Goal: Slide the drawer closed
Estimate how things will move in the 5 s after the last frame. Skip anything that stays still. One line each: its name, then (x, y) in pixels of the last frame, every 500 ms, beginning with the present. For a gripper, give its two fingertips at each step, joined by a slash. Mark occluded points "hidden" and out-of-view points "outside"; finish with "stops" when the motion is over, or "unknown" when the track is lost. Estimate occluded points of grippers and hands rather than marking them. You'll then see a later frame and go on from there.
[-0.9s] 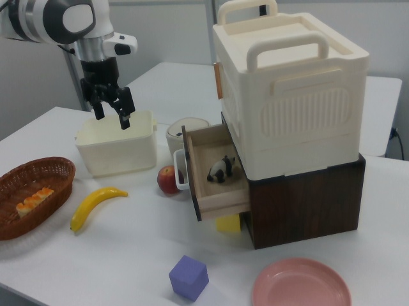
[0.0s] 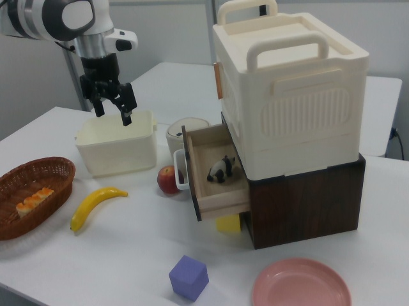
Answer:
wooden drawer with white handle: (220, 170) (220, 170) (220, 170) (220, 170) (220, 170) (220, 170) (221, 170) (224, 169) (227, 169) (236, 167) (246, 166)
toy panda: (221, 169) (221, 169) (221, 169) (221, 169) (221, 169) (221, 169) (222, 169) (224, 169) (227, 169) (236, 168) hidden
gripper: (127, 124)/(102, 116) (126, 125)/(104, 118) (117, 136)/(115, 136) (144, 153)/(143, 152) (168, 164)/(167, 163) (173, 167)/(172, 167) (168, 162)/(168, 162) (164, 165)/(164, 165) (175, 169)/(174, 169) (186, 171)/(185, 171) (197, 174)/(197, 174)

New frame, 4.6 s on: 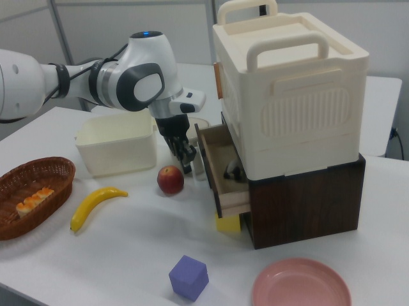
wooden drawer with white handle: (238, 167) (247, 165) (257, 164) (262, 163) (265, 162) stops
gripper: (187, 172)/(187, 172) (199, 174)/(199, 174) (208, 172)/(208, 172) (216, 174)/(216, 174) (221, 177)/(221, 176) (221, 177)/(221, 177) (177, 163)/(176, 163) (132, 134)/(131, 134) (140, 126)/(122, 123) (141, 120)/(116, 114) unknown

